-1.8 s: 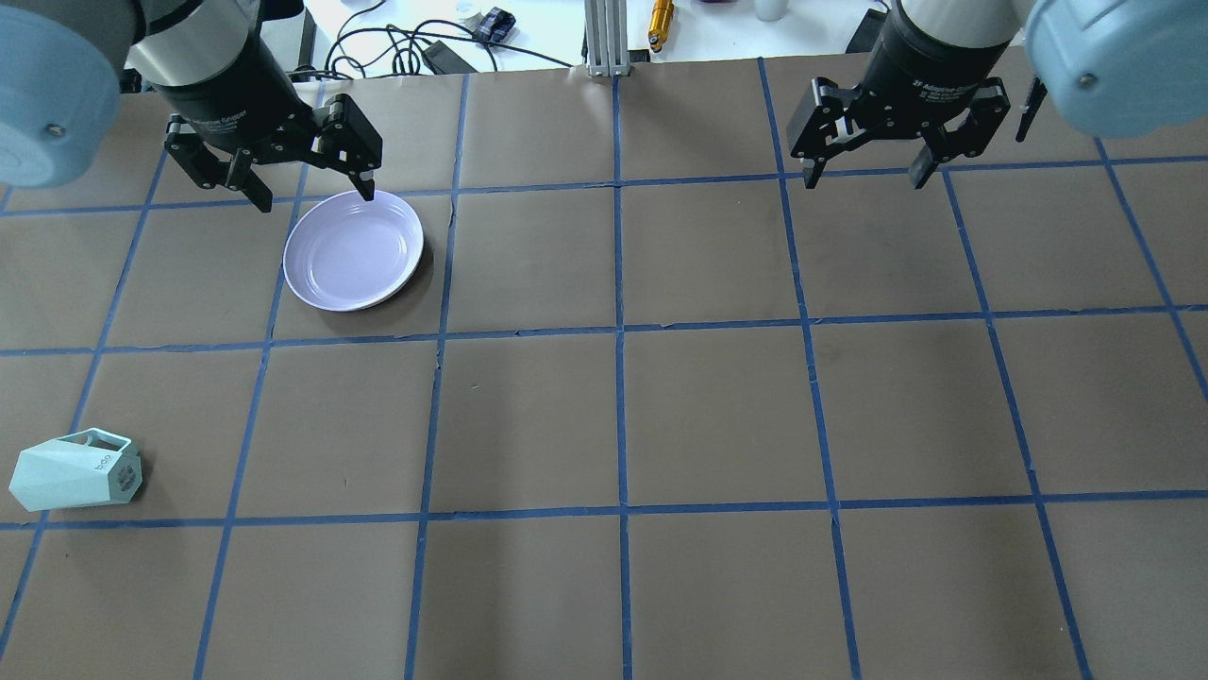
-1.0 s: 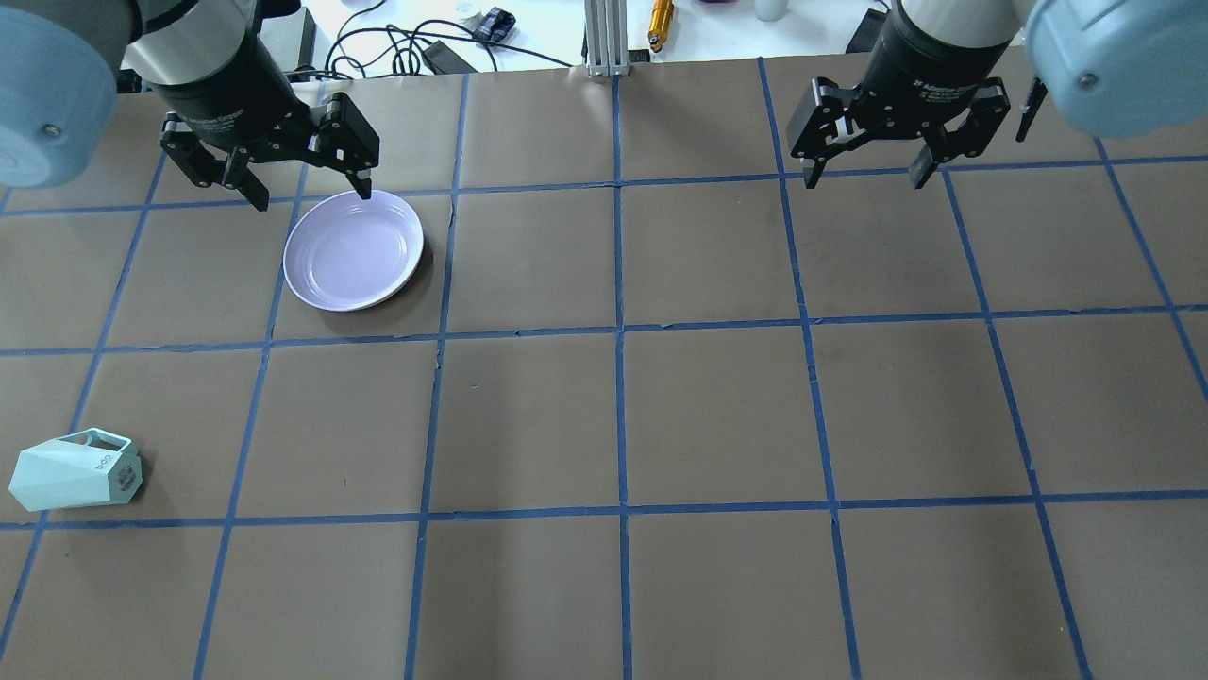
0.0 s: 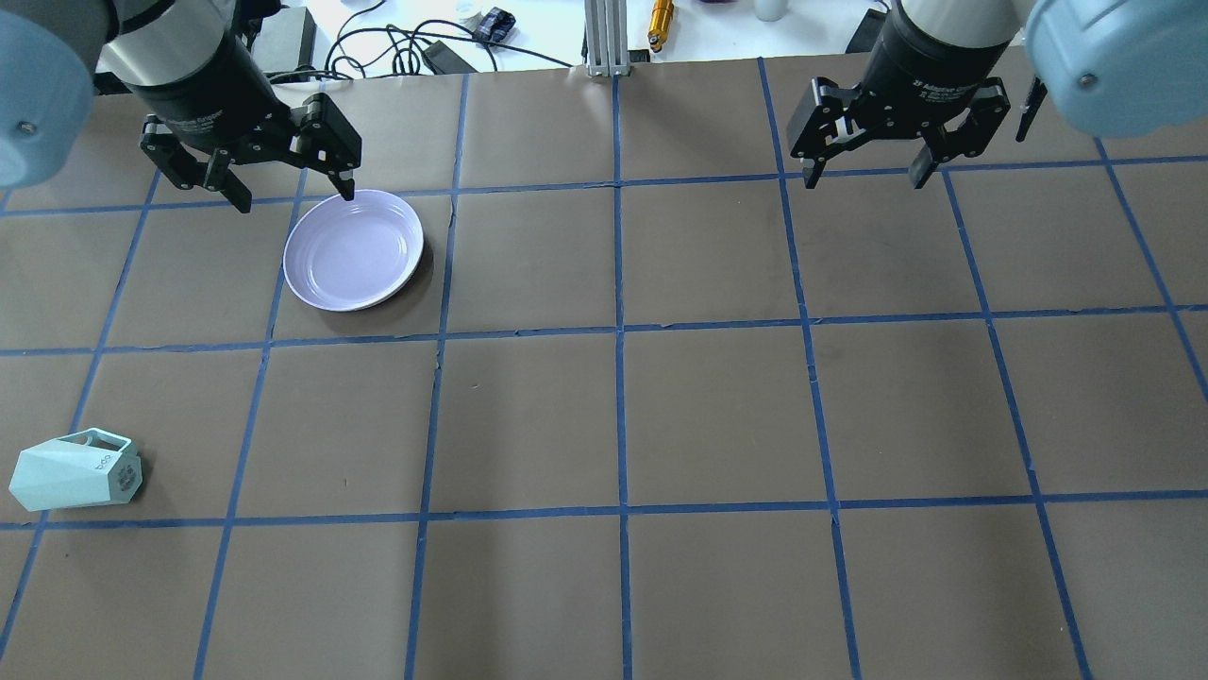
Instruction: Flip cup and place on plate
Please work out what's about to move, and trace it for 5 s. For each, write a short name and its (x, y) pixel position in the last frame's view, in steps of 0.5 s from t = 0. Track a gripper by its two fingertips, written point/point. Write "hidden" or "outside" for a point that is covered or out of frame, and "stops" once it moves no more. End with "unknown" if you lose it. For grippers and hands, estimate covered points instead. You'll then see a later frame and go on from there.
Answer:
mint green faceted cup: (77, 470) (77, 470) (77, 470) (77, 470) (77, 470) (77, 470) (77, 470) (79, 471) (77, 467) (71, 438) (77, 371)
robot's left gripper: (251, 206)/(345, 195) (116, 229)/(207, 220) outside/(62, 273) outside outside outside (14, 464)/(16, 451) (53, 472)/(44, 463) (57, 468)/(56, 467) (46, 447)/(46, 446) (38, 383)/(38, 383)

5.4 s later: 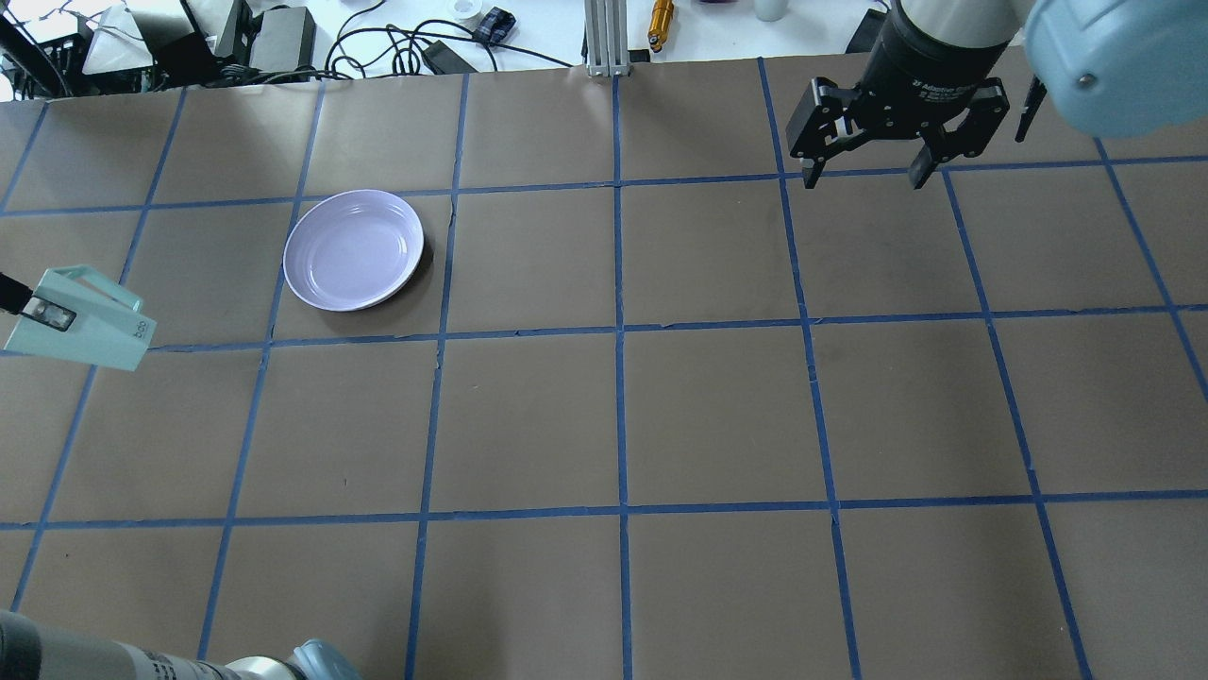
mint green faceted cup: (81, 321) (142, 262) (211, 218) (273, 212) (305, 219) (327, 228) (338, 232) stops
robot's left gripper: (70, 325)/(71, 325) (134, 267)/(136, 268) (230, 225)/(232, 226) (294, 225)/(296, 226) (322, 229)/(324, 231) (346, 236)/(349, 237) (352, 242)/(361, 247) (329, 226)/(371, 250) (292, 207)/(350, 238) (271, 212)/(346, 228) (274, 214)/(364, 213)

